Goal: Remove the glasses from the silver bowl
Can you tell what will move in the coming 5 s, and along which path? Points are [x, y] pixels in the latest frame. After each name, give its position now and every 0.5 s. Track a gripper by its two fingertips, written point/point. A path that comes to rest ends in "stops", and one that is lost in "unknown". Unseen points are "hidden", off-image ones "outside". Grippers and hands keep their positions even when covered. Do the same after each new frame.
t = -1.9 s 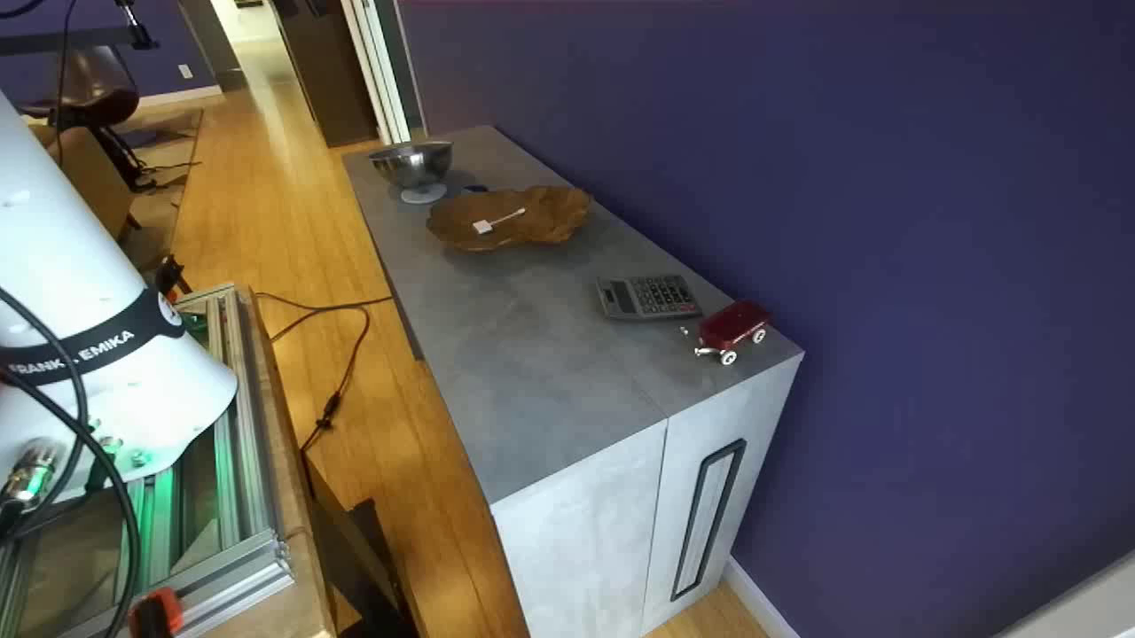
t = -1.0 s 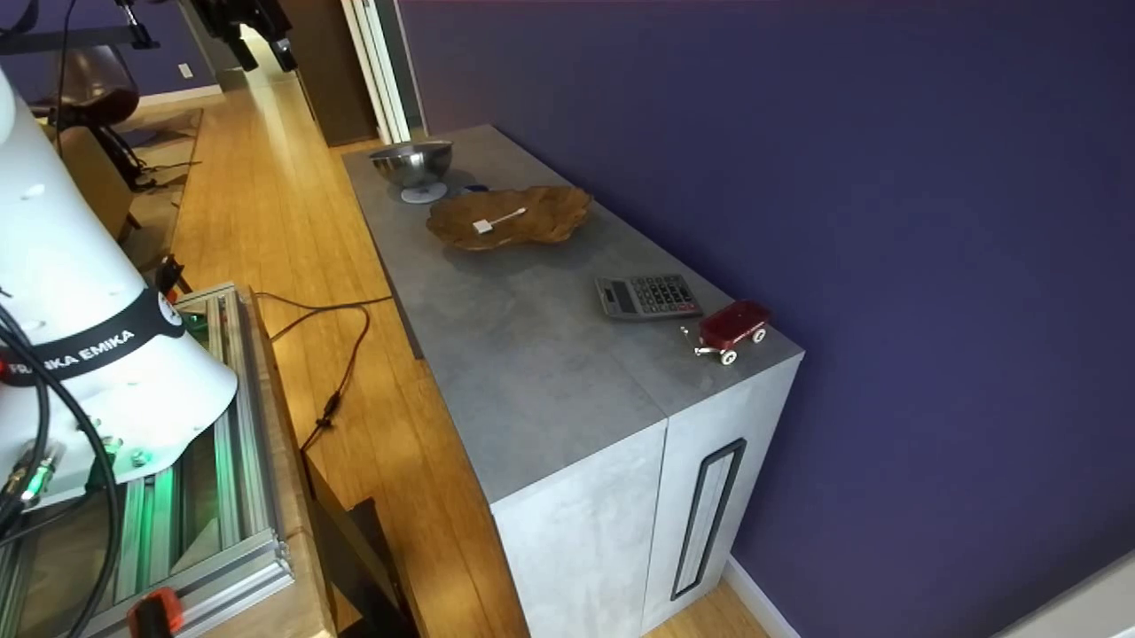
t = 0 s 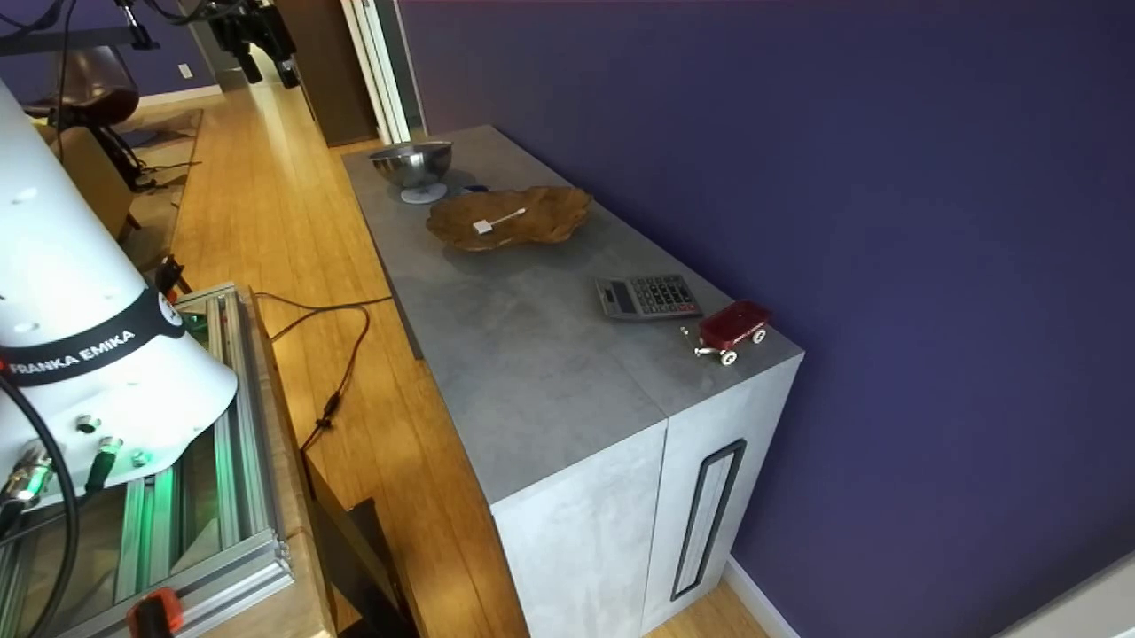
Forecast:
gripper: [292, 88]/[259, 84] [307, 91]/[279, 90] [362, 90]/[337, 89] [367, 109]/[344, 108] [386, 122]/[369, 121] [401, 154]/[385, 145] [422, 156]/[401, 146] [438, 158]/[419, 154] [432, 173]/[422, 171] [425, 173]/[423, 172] [429, 151]/[427, 150]

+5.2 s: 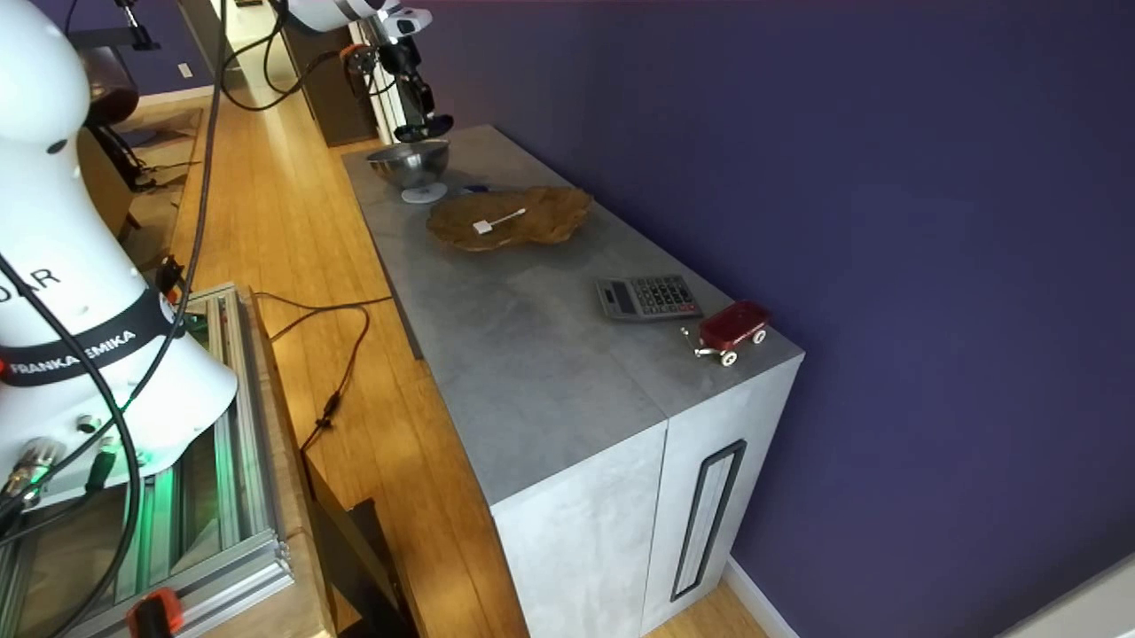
blue-lensed sunglasses: [424, 128] [426, 103] [416, 115] [453, 145] [497, 187] [531, 223] [581, 254] [611, 282] [613, 312] [595, 343] [571, 362]
gripper: [435, 129]/[433, 128] [438, 100]/[436, 100] [426, 117]/[425, 117] [453, 133]/[452, 133] [519, 210]/[519, 209] [533, 220]/[532, 219] [615, 265]/[611, 262] [635, 276]/[630, 273] [659, 309]/[651, 308] [630, 344]/[621, 342] [610, 360]/[594, 354]

